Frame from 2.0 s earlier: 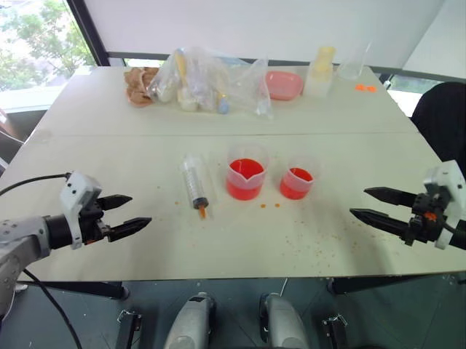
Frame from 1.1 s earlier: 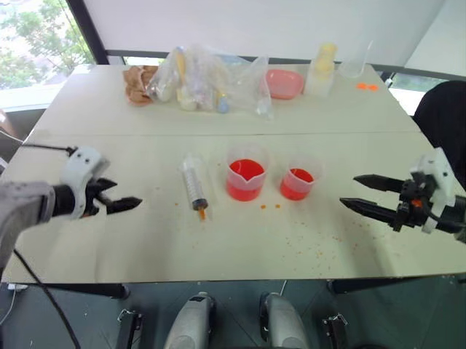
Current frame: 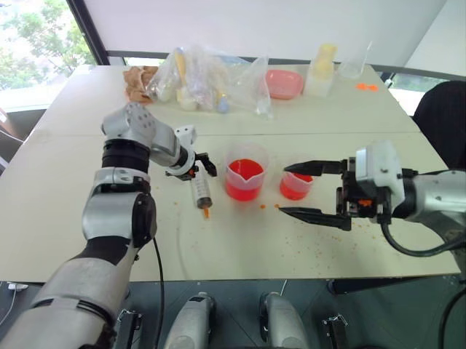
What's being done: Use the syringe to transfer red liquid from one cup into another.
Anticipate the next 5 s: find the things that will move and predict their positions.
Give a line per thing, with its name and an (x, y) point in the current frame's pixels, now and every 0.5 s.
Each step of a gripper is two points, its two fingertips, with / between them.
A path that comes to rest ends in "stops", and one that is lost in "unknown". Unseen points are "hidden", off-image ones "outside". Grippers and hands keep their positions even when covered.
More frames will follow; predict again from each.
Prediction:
clear syringe with orange tip: (199, 183) (197, 182) (244, 58) (260, 96) (269, 124) (265, 136) (263, 137) (263, 134) (262, 122) (255, 95) (332, 89)
left gripper: (188, 177)/(216, 175) (191, 174)/(207, 174) (258, 47)/(234, 42) (274, 94)/(252, 83) (282, 129)/(262, 113) (277, 142)/(259, 125) (273, 145)/(256, 129) (271, 144)/(254, 128) (271, 134)/(252, 119) (267, 103)/(246, 91) (345, 100)/(320, 84)
right gripper: (278, 209)/(283, 169) (283, 221)/(285, 182) (334, 100)/(362, 66) (317, 86)/(345, 51) (297, 85)/(322, 50) (277, 99)/(288, 77) (276, 103)/(277, 96) (279, 99)/(281, 88) (304, 101)/(318, 83) (358, 109)/(399, 85) (405, 76)/(459, 41)

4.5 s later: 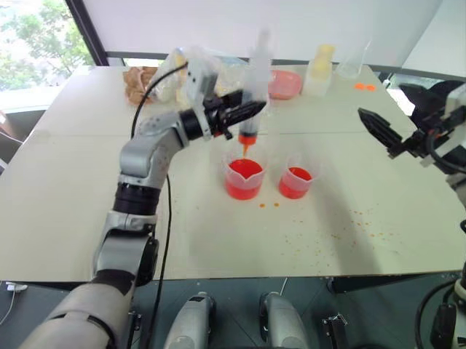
clear syringe with orange tip: (255, 95) (332, 89) (328, 113) (326, 126) (325, 132) (327, 134) (325, 131) (265, 139) (201, 163) (184, 174) (188, 177)
left gripper: (267, 103)/(246, 91) (345, 100)/(320, 84) (337, 126)/(317, 108) (336, 140)/(317, 122) (334, 146)/(317, 128) (341, 140)/(322, 122) (339, 135)/(319, 119) (273, 137)/(263, 127) (201, 157)/(207, 152) (181, 166)/(194, 162) (176, 146)/(185, 141)
right gripper: (358, 109)/(399, 85) (405, 76)/(459, 41) (364, 79)/(413, 41) (352, 85)/(379, 61) (346, 89)/(350, 83) (347, 95)/(351, 87) (346, 97)/(355, 89) (309, 145)/(324, 120) (269, 187)/(277, 154) (248, 209)/(250, 173) (259, 199)/(266, 167)

